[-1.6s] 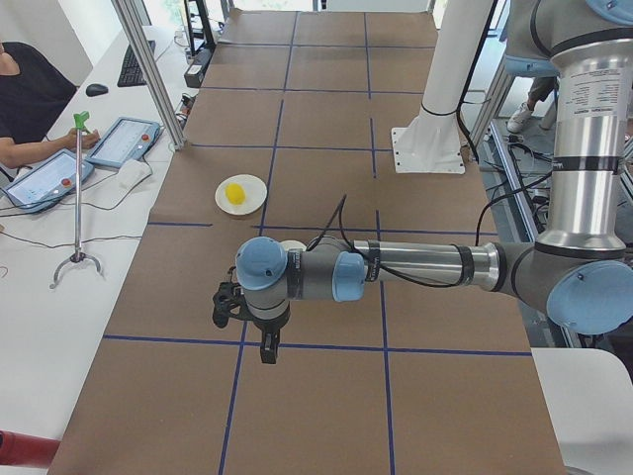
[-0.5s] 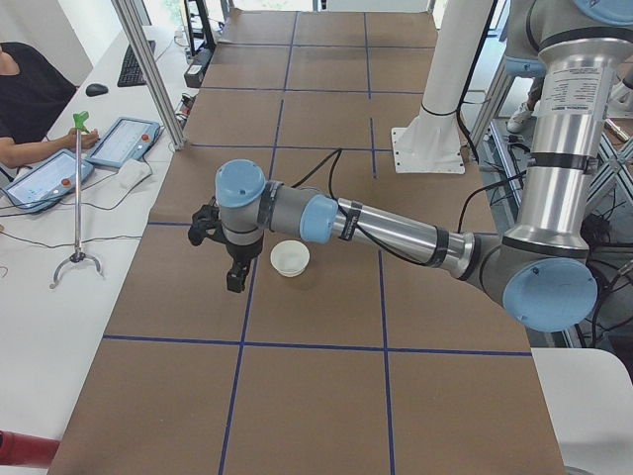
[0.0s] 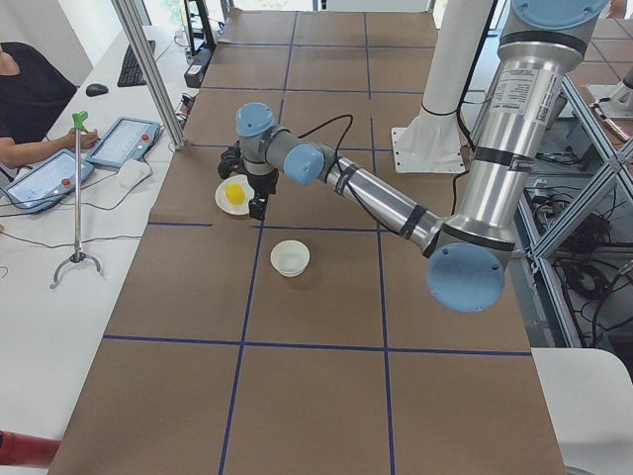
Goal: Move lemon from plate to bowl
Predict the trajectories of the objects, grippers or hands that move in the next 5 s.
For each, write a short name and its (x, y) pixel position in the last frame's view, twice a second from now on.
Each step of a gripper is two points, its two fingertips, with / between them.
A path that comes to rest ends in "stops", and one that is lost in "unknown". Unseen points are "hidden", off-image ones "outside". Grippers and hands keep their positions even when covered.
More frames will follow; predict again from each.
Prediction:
robot's left gripper: (260, 221)/(271, 197) (262, 199)/(270, 178) (247, 198)/(253, 178) (240, 198)/(246, 179) (236, 201)/(243, 183) (234, 203)/(240, 185) (234, 206)/(241, 187) (234, 205)/(240, 187) (232, 205)/(239, 187) (232, 204)/(239, 188) (226, 198)/(233, 181)

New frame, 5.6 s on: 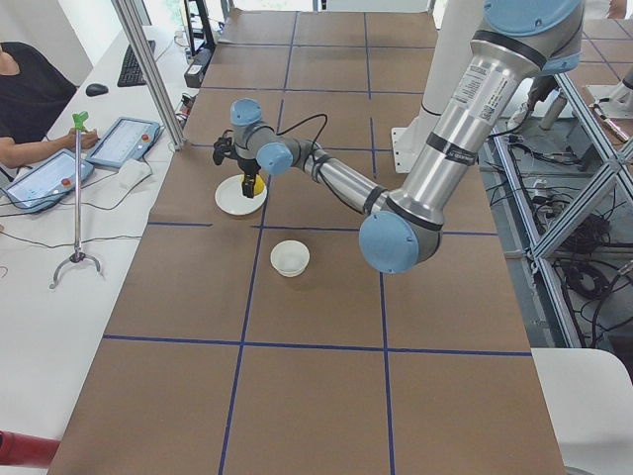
yellow lemon: (253, 185) (267, 209) (282, 233) (292, 251) (293, 257) (291, 256) (290, 254) hidden hidden hidden hidden
robot's left gripper: (251, 198)/(256, 179) (276, 232)/(279, 212) (289, 262)/(292, 241) (290, 261)/(294, 240) (287, 262)/(291, 238) (287, 256)/(292, 232) (261, 258)/(271, 234) (231, 281)/(247, 254) (244, 310)/(258, 279) (262, 338)/(269, 303) (272, 348)/(277, 312)

